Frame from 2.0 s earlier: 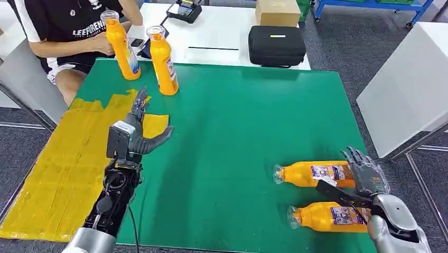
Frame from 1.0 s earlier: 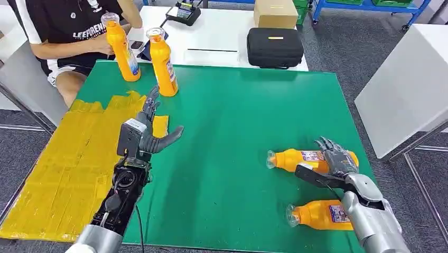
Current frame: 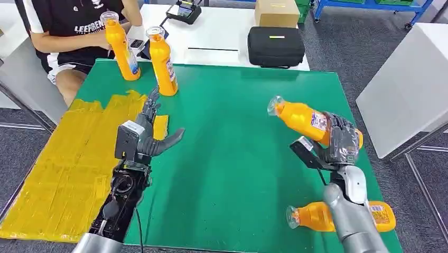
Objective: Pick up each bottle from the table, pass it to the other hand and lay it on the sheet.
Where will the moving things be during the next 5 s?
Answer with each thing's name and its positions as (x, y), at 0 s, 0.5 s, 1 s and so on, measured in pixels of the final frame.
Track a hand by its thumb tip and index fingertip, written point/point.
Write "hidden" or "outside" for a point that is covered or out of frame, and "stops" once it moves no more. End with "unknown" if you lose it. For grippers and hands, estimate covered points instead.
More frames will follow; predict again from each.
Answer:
orange juice bottle: (316, 124) (302, 110) (280, 102) (254, 97) (212, 117) (196, 125) (198, 127) (199, 128) (192, 131) (179, 135) (161, 135)
left robot hand: (184, 129)/(158, 86) (195, 138)/(171, 87) (201, 140)/(180, 88) (208, 143)/(190, 88) (209, 137)/(191, 86) (211, 134)/(197, 89) (213, 133)/(206, 96) (214, 132)/(207, 101) (207, 132)/(198, 106) (192, 131)/(182, 108) (180, 132)/(169, 109)
right robot hand: (314, 143)/(325, 113) (294, 129)/(314, 100) (268, 119)/(294, 98) (239, 114)/(270, 99) (205, 139)/(227, 115) (191, 150)/(210, 123) (190, 152)/(212, 127) (192, 152)/(215, 127) (197, 155)/(222, 119) (207, 159)/(235, 107) (221, 160)/(252, 106)

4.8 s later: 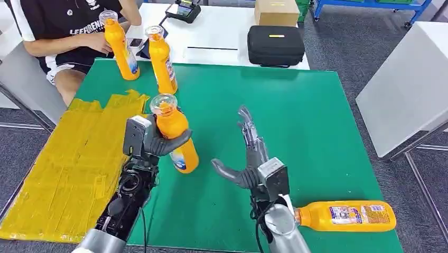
orange juice bottle: (176, 136) (137, 133) (107, 134) (115, 144) (122, 143) (122, 143) (122, 143) (122, 143) (120, 141) (107, 132) (93, 113)
left robot hand: (190, 131)/(179, 109) (164, 134)/(155, 108) (143, 138)/(136, 111) (146, 145)/(140, 123) (153, 142)/(145, 115) (157, 131)/(137, 94) (162, 125)/(138, 84) (166, 121)/(140, 78) (171, 120)/(143, 74) (176, 124)/(150, 80) (180, 128)/(156, 85)
right robot hand: (213, 161)/(242, 106) (232, 160)/(266, 106) (249, 159)/(288, 107) (255, 157)/(297, 108) (256, 155)/(299, 107) (257, 153)/(305, 105) (273, 172)/(307, 123) (293, 195)/(308, 146) (313, 213)/(316, 166) (331, 221)/(336, 180) (346, 226)/(354, 189)
human hand on the left: (106, 34)/(112, 49) (106, 35)/(112, 49) (106, 35)/(112, 49) (101, 36)/(108, 50) (84, 41)/(93, 52) (99, 33)/(105, 44) (102, 33)/(107, 43) (102, 35)/(107, 44) (93, 43)/(99, 52) (92, 77)/(86, 92) (91, 99)/(81, 117)
human hand on the right: (119, 27)/(112, 36) (119, 27)/(112, 36) (119, 27)/(112, 36) (119, 27)/(112, 36) (118, 27)/(110, 36) (118, 27)/(111, 36) (118, 27)/(110, 37) (118, 27)/(110, 37) (118, 28)/(112, 37) (124, 31)/(127, 36) (129, 33)/(139, 35)

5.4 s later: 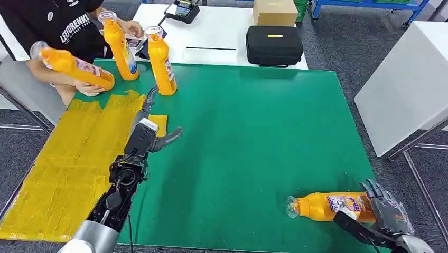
orange juice bottle: (74, 67) (95, 59) (96, 59) (98, 57) stops
orange juice bottle: (340, 208) (337, 191) (326, 190) (309, 152) (284, 117) (246, 107) (213, 113) (198, 116) (196, 113) (194, 111) (178, 112)
left robot hand: (181, 129)/(157, 86) (183, 129)/(158, 87) (183, 130)/(158, 89) (188, 131)/(163, 89) (194, 132)/(170, 87) (200, 134)/(178, 86) (207, 138)/(184, 90) (212, 137)/(185, 95) (211, 130)/(188, 97) (210, 127)/(187, 101) (194, 126)/(173, 100)
right robot hand: (351, 221)/(361, 183) (351, 209)/(360, 180) (340, 207)/(346, 177) (307, 173)/(326, 150) (272, 142)/(298, 122) (240, 133)/(263, 111) (215, 143)/(232, 114) (203, 150)/(217, 117) (195, 149)/(215, 121) (192, 148)/(215, 123) (200, 147)/(226, 117)
human hand on the left: (90, 80)/(104, 89) (95, 72)/(108, 85) (94, 71)/(108, 85) (95, 70)/(108, 83) stops

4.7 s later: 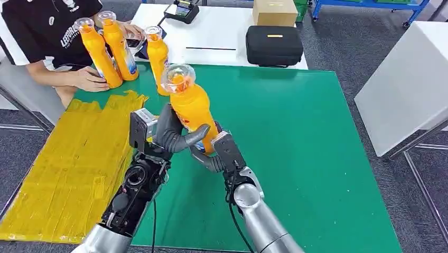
orange juice bottle: (193, 110) (168, 113) (144, 115) (128, 120) (146, 130) (143, 140) (153, 150) (157, 161) (160, 173) (157, 160) (153, 147)
left robot hand: (209, 126)/(186, 101) (185, 126)/(164, 100) (161, 127)/(142, 98) (145, 130)/(129, 99) (161, 141)/(154, 110) (160, 150)/(153, 115) (164, 152)/(153, 118) (162, 126)/(126, 82) (146, 116)/(96, 76) (154, 135)/(122, 90) (162, 154)/(148, 104)
right robot hand: (192, 147)/(215, 122) (205, 147)/(233, 113) (218, 146)/(251, 103) (228, 145)/(266, 95) (229, 140)/(267, 90) (221, 144)/(256, 91) (218, 142)/(253, 90) (224, 143)/(261, 94) (228, 144)/(268, 94) (242, 152)/(288, 102) (256, 159)/(307, 110)
human hand on the left: (95, 69)/(107, 81) (95, 69)/(107, 81) (96, 69)/(108, 81) (96, 69)/(108, 81) (96, 69)/(108, 81) (96, 69)/(108, 81) (95, 71)/(106, 83) (88, 75)/(93, 87) (89, 72)/(94, 84) (108, 98)/(111, 111) (127, 124)/(127, 138)

